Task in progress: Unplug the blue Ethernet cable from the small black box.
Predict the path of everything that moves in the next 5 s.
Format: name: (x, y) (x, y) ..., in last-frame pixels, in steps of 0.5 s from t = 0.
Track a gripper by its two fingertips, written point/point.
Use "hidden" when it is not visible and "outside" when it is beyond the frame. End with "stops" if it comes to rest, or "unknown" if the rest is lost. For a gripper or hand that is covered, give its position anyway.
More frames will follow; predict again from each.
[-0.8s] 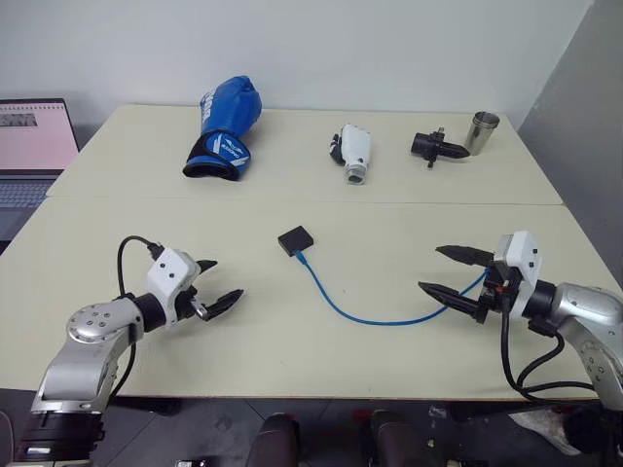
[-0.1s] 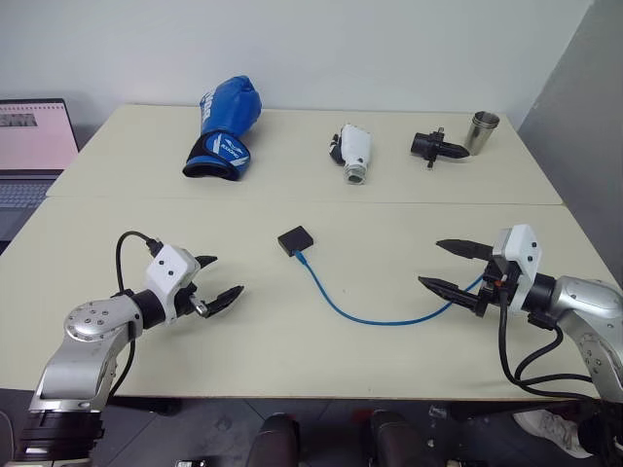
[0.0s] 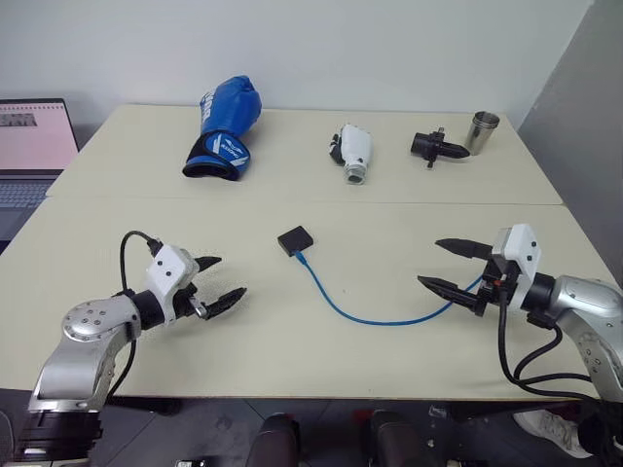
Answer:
small black box: (296, 240) (296, 240) (296, 240) (298, 235) (286, 251) (269, 258) (268, 259) (276, 263) (284, 265) stops
blue Ethernet cable: (393, 306) (393, 306) (393, 306) (403, 303) (410, 302) (407, 296) (407, 293) (411, 296) (414, 299) stops
left gripper: (222, 259)/(247, 288) (222, 257)/(244, 289) (223, 254)/(245, 287) (225, 259)/(248, 285) (255, 264)/(266, 277) (277, 260)/(280, 268) (279, 259)/(282, 264) (284, 260)/(287, 264) (289, 262)/(291, 268) stops
right gripper: (435, 242)/(417, 276) (357, 249)/(337, 280) (313, 253)/(295, 274) (312, 248)/(304, 258) (309, 260)/(308, 267) (298, 263)/(298, 272) (298, 261)/(298, 271) (308, 265)/(309, 290) (315, 264)/(311, 291) (316, 264)/(308, 283) (312, 267)/(305, 283)

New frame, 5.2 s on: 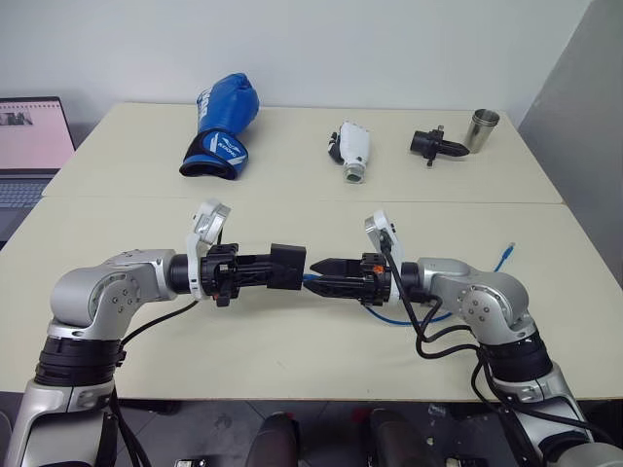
small black box: (286, 267) (286, 267) (286, 267) (286, 267) (286, 270) (282, 271) (277, 268) (267, 256) (235, 234) (222, 227) (223, 229)
blue Ethernet cable: (415, 301) (415, 301) (415, 301) (415, 301) (415, 303) (423, 305) (453, 292) (479, 272) stops
left gripper: (289, 265)/(290, 272) (289, 265)/(290, 272) (289, 265)/(290, 272) (289, 266)/(290, 273) (289, 268)/(290, 275) (286, 269)/(287, 277) (283, 265)/(284, 273) (271, 252)/(276, 260) (235, 229)/(245, 238) (214, 223)/(233, 234) (203, 230)/(231, 244)
right gripper: (310, 268)/(303, 283) (308, 271)/(301, 289) (306, 272)/(300, 287) (306, 274)/(301, 287) (308, 278)/(303, 286) (326, 280)/(321, 286) (376, 245)/(371, 250) (398, 203)/(391, 215) (356, 227)/(346, 261) (343, 237)/(332, 279) (350, 238)/(339, 279)

